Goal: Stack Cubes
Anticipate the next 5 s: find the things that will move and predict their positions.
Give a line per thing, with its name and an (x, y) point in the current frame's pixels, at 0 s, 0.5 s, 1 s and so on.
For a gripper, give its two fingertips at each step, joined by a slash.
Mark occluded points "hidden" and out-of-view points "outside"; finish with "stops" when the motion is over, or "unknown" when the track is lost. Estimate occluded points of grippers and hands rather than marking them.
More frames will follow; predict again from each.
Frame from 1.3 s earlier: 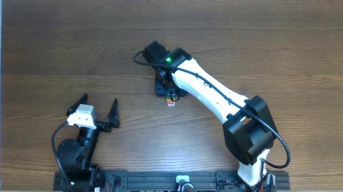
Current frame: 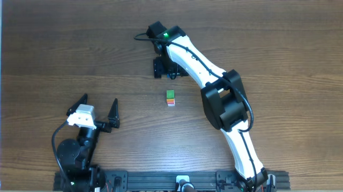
blue cube: (172, 75) (172, 75) (172, 75) (172, 75) hidden (173, 90) (172, 90) stops
robot's right gripper: (163, 76)/(181, 75) (165, 73)/(181, 71) (169, 73)/(177, 73) (172, 73)/(175, 73) (171, 64)/(175, 63) (171, 86)/(175, 85) (170, 88)/(175, 88) (169, 91)/(173, 91) stops

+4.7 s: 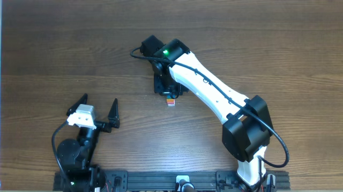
robot's right gripper: (168, 93)/(174, 93) (167, 92)/(174, 92) (158, 93)/(182, 92) (181, 51)/(207, 52) (235, 39)/(262, 42) (238, 41)/(267, 44) (250, 64)/(280, 68) (256, 83)/(287, 88) (250, 91)/(279, 95) (235, 98)/(263, 98) (240, 98)/(269, 98)

